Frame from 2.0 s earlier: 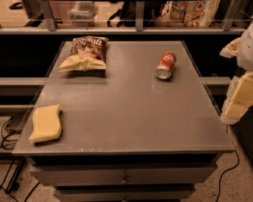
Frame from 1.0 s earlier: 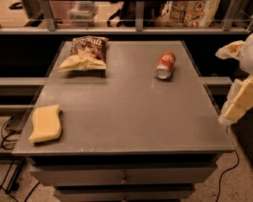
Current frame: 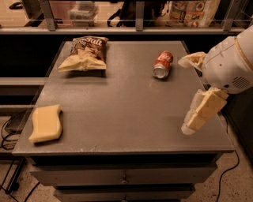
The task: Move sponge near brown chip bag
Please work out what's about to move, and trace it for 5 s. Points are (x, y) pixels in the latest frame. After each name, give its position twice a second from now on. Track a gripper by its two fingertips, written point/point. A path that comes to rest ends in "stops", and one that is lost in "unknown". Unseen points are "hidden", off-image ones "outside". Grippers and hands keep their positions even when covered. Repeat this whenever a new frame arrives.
robot gripper: (185, 131)/(179, 63) (166, 141)/(160, 71) (139, 154)/(132, 80) (114, 164)/(111, 88) (106, 167)/(105, 92) (101, 168)/(102, 94) (89, 170)/(94, 99) (77, 169)/(86, 101) (71, 168)/(82, 102) (66, 167)/(79, 103) (60, 162)/(75, 99)

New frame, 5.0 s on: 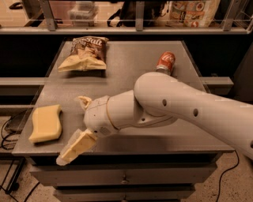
yellow sponge: (46, 124) (46, 124) (46, 124) (46, 123) (47, 122) (55, 117) (72, 104) (90, 90) (97, 88) (101, 86) (109, 80)
robot gripper: (60, 162)/(75, 99) (52, 155)/(68, 95) (42, 149)/(57, 93) (37, 148)/(50, 96) (37, 141)/(49, 100) (43, 129)/(56, 98) (60, 110)/(71, 88) (79, 95)/(89, 76) (87, 92)/(97, 74) (90, 90)/(100, 72) (99, 82)/(110, 67)

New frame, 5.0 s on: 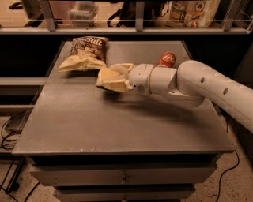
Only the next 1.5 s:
yellow sponge: (109, 80) (117, 72) (124, 74) (129, 78)
robot gripper: (99, 82)/(110, 67) (106, 74)/(118, 60) (108, 75)/(126, 50) (108, 78)/(134, 41)

